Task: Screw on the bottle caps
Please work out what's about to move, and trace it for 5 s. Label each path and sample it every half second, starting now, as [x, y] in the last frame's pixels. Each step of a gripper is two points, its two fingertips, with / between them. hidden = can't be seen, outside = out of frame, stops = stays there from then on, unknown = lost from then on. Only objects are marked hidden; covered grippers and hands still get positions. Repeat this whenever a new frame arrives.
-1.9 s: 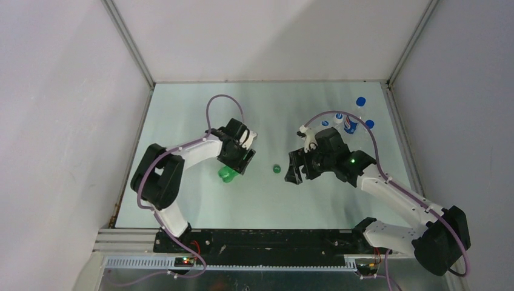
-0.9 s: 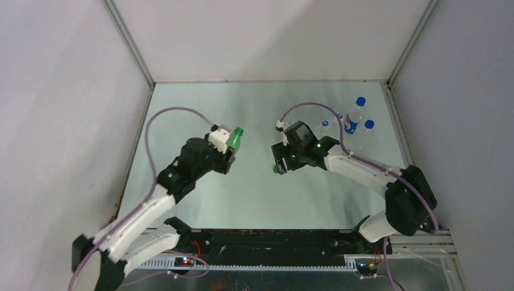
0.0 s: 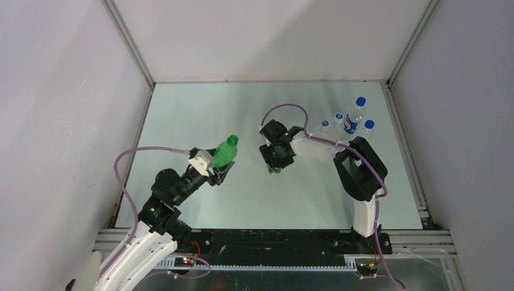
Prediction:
green plastic bottle: [223, 154] [227, 158] [234, 160] [244, 162] [253, 165] [255, 169] [254, 172] [254, 174] stops
green bottle cap: [276, 169] [276, 169] [278, 162] [282, 149] [282, 157] [277, 160] [274, 163] [275, 168] stops
robot's left gripper: [222, 150]/[234, 161] [227, 152]/[238, 165] [233, 156]/[242, 170] [246, 158]/[251, 173] [255, 161]/[256, 176] [254, 167]/[255, 182] [253, 171]/[253, 186] [252, 173]/[251, 188] stops
robot's right gripper: [271, 171]/[282, 167] [273, 171]/[281, 167] [276, 167]/[279, 165] [283, 147]/[286, 144] [283, 161]/[284, 156] [278, 162]/[278, 156] [273, 165]/[273, 159] [275, 171]/[274, 165] stops

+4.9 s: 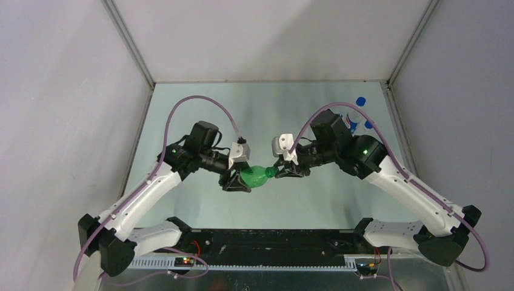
green plastic bottle: [255, 176] [255, 178] [255, 175] [253, 171] [254, 165] [251, 158] [245, 153] [249, 154] [257, 171] stops
green bottle cap: [274, 171] [274, 173] [273, 169] [271, 163] [269, 155] [266, 149] [259, 142] [265, 143] [275, 166] stops
robot's left gripper: [253, 176]/[252, 190] [254, 179]/[252, 192] [254, 176]/[254, 190] [254, 167]/[257, 182] [252, 159]/[259, 173] [249, 153]/[258, 166] [241, 149]/[253, 160] [246, 151]/[252, 164] [256, 171]/[255, 186] stops
robot's right gripper: [275, 174]/[274, 168] [276, 176]/[275, 170] [274, 173]/[274, 168] [272, 165]/[273, 160] [270, 156]/[273, 155] [268, 150]/[271, 150] [266, 151]/[275, 148] [281, 159]/[287, 143] [283, 171]/[281, 154] [279, 175]/[277, 160] [278, 176]/[275, 163]

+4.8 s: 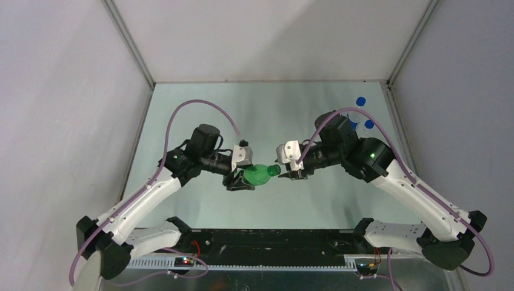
green plastic bottle: [258, 174] [257, 174] [256, 173] [254, 168] [252, 162] [251, 159] [254, 162] [259, 169] [263, 174] [263, 174] [259, 171]
green bottle cap: [275, 170] [275, 169] [273, 167] [270, 163] [269, 158] [267, 153] [270, 155] [275, 163] [279, 168] [279, 169] [275, 167]
robot's left gripper: [256, 172]/[255, 188] [256, 172]/[256, 187] [255, 172]/[256, 187] [251, 162]/[256, 177] [246, 155]/[254, 168] [246, 153]/[255, 166] [242, 151]/[252, 164] [261, 163]/[262, 179] [263, 172]/[262, 187] [263, 172]/[262, 188] [259, 170]/[261, 185]
robot's right gripper: [278, 175]/[276, 162] [277, 173]/[275, 164] [274, 172]/[273, 164] [271, 164]/[274, 159] [268, 156]/[272, 155] [266, 152]/[273, 152] [276, 151]/[286, 140] [288, 177]/[289, 146] [284, 178]/[282, 158] [281, 176]/[280, 164] [277, 171]/[277, 163]

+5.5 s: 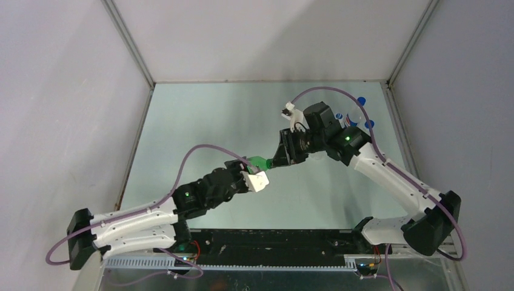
green plastic bottle: [254, 166] [252, 161] [258, 171] [263, 181] [263, 182] [261, 178] [255, 167] [255, 161] [259, 165] [262, 171] [263, 176]
green bottle cap: [270, 163] [270, 158] [275, 168] [280, 177] [280, 178] [277, 174] [272, 163] [273, 157] [277, 162] [280, 168] [280, 173]
robot's left gripper: [248, 159]/[254, 173] [243, 154]/[251, 167] [255, 163]/[257, 179] [262, 178]/[260, 193] [264, 179]/[262, 194] [262, 176]/[261, 191] [249, 156]/[255, 171] [245, 150]/[252, 164] [248, 154]/[253, 170] [262, 169]/[261, 185] [263, 173]/[261, 189]
robot's right gripper: [271, 164]/[276, 163] [267, 153]/[274, 154] [280, 165]/[283, 148] [285, 182]/[282, 165] [282, 185]/[280, 172] [279, 179]/[278, 171] [272, 159]/[276, 157] [271, 151]/[276, 152] [284, 160]/[289, 142] [287, 180]/[285, 163] [283, 178]/[281, 166]

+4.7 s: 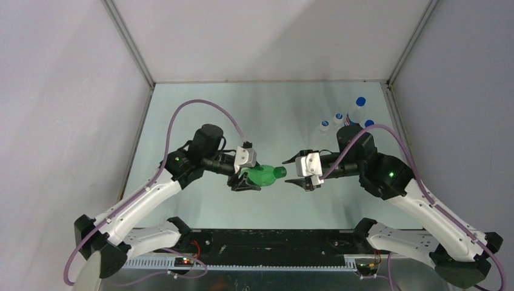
green plastic bottle: [263, 175] [263, 177] [258, 176] [255, 169] [256, 163] [261, 173] [263, 178] [262, 180] [257, 176] [256, 171] [253, 162]
green bottle cap: [280, 172] [280, 174] [273, 171] [270, 167] [273, 158] [279, 169] [281, 175] [280, 175] [269, 170] [271, 166] [269, 155]
robot's left gripper: [263, 172]/[261, 188] [263, 174]/[260, 189] [258, 174]/[259, 190] [248, 162]/[253, 177] [247, 155]/[253, 170] [259, 168]/[259, 184] [261, 175]/[259, 191] [261, 178]/[259, 193] [259, 174]/[261, 190] [253, 166]/[258, 181] [248, 156]/[255, 171]
robot's right gripper: [285, 179]/[282, 164] [282, 177]/[280, 169] [271, 175]/[271, 167] [271, 172]/[274, 171] [277, 159]/[284, 151] [288, 180]/[287, 160] [283, 183]/[280, 169] [280, 179]/[278, 171] [269, 170]/[270, 164] [271, 165]/[275, 164] [270, 155]/[280, 153]

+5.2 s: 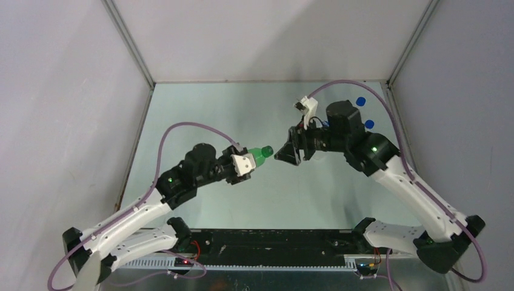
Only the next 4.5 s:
green plastic bottle: [252, 158] [260, 173] [261, 179] [261, 179] [261, 173] [262, 167] [264, 171] [267, 177] [265, 176] [263, 175]
green bottle cap: [267, 151] [276, 166] [277, 174] [277, 175] [278, 169] [278, 164] [280, 167] [283, 171] [279, 171] [276, 170]
robot's left gripper: [248, 153]/[254, 169] [261, 173]/[259, 189] [261, 179]/[258, 195] [260, 181]/[257, 196] [255, 169]/[257, 186] [255, 161]/[260, 175] [258, 159]/[262, 175] [266, 172]/[266, 189] [267, 176]/[266, 192] [262, 173]/[263, 189]
robot's right gripper: [275, 155]/[284, 146] [285, 182]/[284, 163] [281, 185]/[278, 171] [276, 182]/[274, 173] [272, 170]/[274, 164] [275, 161]/[279, 161] [283, 162]/[289, 148] [287, 179]/[285, 162] [283, 177]/[282, 170] [277, 170]/[278, 165]

